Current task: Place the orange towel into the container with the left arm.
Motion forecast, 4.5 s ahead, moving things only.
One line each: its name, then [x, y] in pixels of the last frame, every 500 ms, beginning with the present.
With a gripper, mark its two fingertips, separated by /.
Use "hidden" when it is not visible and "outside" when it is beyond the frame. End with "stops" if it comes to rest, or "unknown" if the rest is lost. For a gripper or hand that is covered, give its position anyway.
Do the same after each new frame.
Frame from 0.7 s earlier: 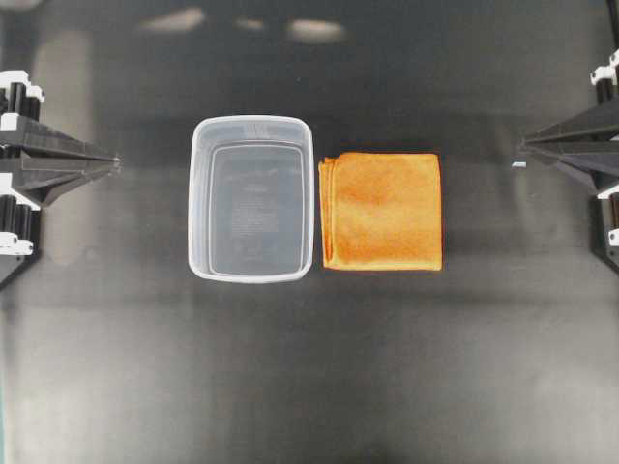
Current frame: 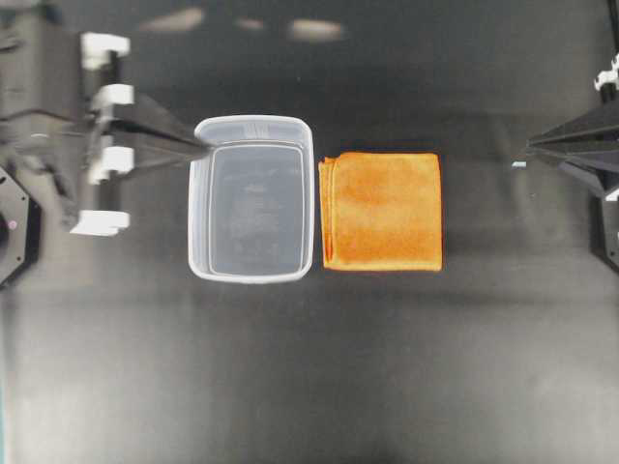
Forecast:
orange towel: [381, 212] [381, 212] [381, 212] [381, 212] [381, 212] [383, 215] [356, 197] [315, 190] [279, 200] [256, 206]
robot's left gripper: [209, 143]/[209, 151] [307, 152]/[306, 160] [382, 137]/[377, 204] [391, 168]/[389, 231] [382, 179]/[380, 238] [383, 219]/[382, 228] [390, 183]/[389, 194] [263, 166]/[263, 177] [238, 173]/[237, 184] [246, 142]/[242, 211]
robot's right gripper: [536, 154]/[534, 140] [546, 191]/[533, 107] [579, 182]/[563, 98] [585, 181]/[569, 97] [583, 183]/[567, 98] stops

